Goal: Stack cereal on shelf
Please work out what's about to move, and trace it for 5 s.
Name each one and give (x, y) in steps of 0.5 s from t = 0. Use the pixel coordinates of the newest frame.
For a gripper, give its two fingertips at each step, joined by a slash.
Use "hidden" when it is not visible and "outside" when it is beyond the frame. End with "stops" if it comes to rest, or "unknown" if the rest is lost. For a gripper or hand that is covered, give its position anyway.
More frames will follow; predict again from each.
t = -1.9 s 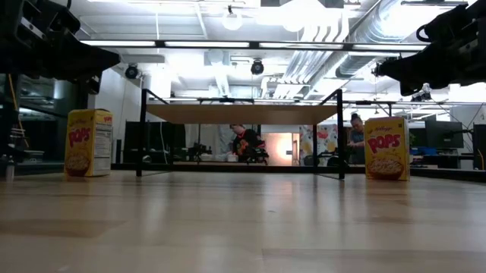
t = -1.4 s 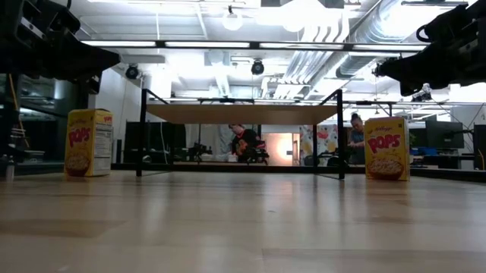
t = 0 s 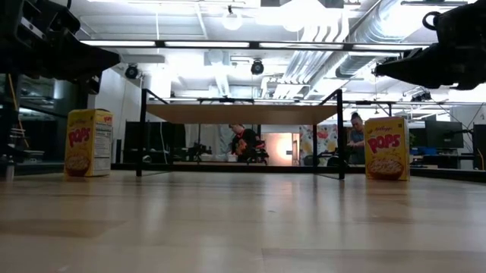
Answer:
yellow Corn Pops cereal box: (387, 149) (387, 149) (387, 149) (387, 149) (387, 149) (387, 149) (387, 149) (383, 149) (379, 148) (378, 145) (378, 138)
robot's right gripper: (376, 70)/(376, 70) outside outside (357, 49)/(360, 49) (376, 100)/(390, 102) (376, 118)/(390, 119) (377, 124)/(389, 123) (377, 124)/(385, 124) (371, 117)/(377, 120) (369, 117)/(376, 118) (374, 128)/(381, 127)

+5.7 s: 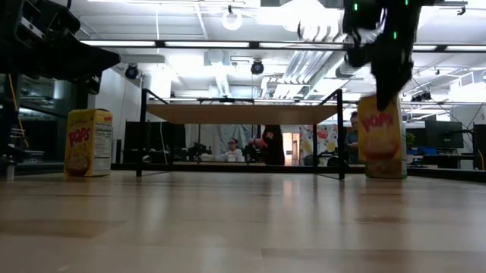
yellow Corn Pops cereal box: (379, 127) (342, 107) (306, 87) (292, 86) (301, 90) (303, 89) (303, 90) stops
robot's right gripper: (379, 108)/(381, 109) (358, 20)/(360, 25) (301, 57)/(302, 57) (292, 75)/(291, 76) (303, 81)/(302, 81) (305, 78)/(304, 79) (305, 79)/(305, 80) (304, 79)/(304, 80) (307, 80)/(306, 80) (306, 79)/(300, 78) (305, 79)/(300, 78)

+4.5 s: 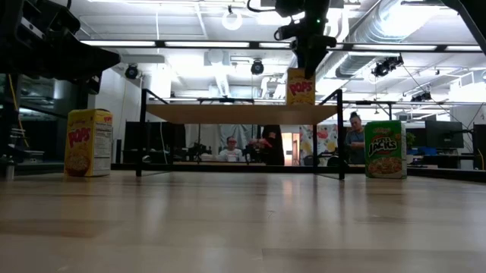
robot's right gripper: (306, 79)/(300, 78) (305, 79)/(300, 78) (296, 62)/(292, 60) (294, 30)/(295, 32) (311, 16)/(313, 24) (349, 39)/(349, 49) (372, 84)/(381, 85) (370, 104)/(381, 103) (374, 119)/(383, 116) (375, 121)/(383, 120) (374, 121)/(382, 121)

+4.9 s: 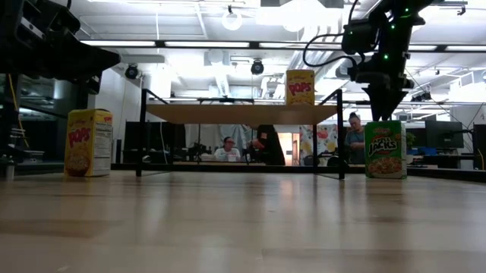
green Apple Jacks cereal box: (386, 149) (386, 149) (386, 149) (386, 149) (386, 149) (365, 117) (332, 64) (298, 11) (257, 51) (272, 74) (272, 75)
robot's right gripper: (374, 121)/(382, 121) (373, 121)/(383, 121) (385, 131)/(394, 129) (376, 133)/(385, 132) (379, 132)/(385, 131) (380, 132)/(385, 131) (379, 81)/(382, 83) outside (265, 35)/(267, 38) (276, 59)/(277, 61) (278, 63)/(279, 64)

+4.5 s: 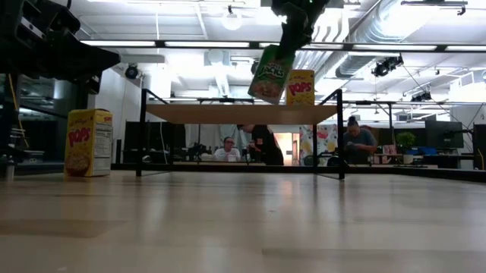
green Apple Jacks cereal box: (272, 74) (272, 75) (273, 77) (271, 82) (269, 86) (270, 86) (270, 86) (270, 86) (269, 86) (265, 86) (265, 86)
robot's right gripper: (276, 59)/(277, 61) (278, 63)/(279, 64) (277, 63)/(278, 64) (274, 69)/(275, 70) (269, 68)/(272, 69) (272, 47)/(275, 47) (297, 51)/(297, 53) (293, 83)/(293, 83) (286, 86)/(286, 86) (283, 81)/(283, 81) (278, 85)/(278, 85)

